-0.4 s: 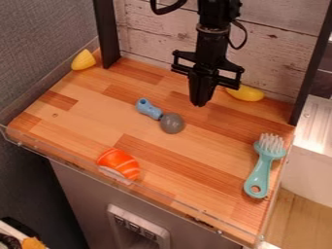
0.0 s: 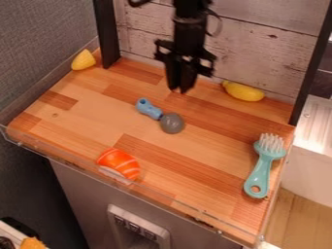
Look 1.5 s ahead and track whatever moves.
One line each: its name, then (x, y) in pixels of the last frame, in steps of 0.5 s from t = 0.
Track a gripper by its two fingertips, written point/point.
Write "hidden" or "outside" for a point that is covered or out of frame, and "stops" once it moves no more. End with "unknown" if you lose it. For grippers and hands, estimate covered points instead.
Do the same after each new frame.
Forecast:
black robot gripper: (172, 89)/(184, 93) (124, 68)/(146, 74) (117, 59)/(140, 66) (118, 57)/(141, 64)

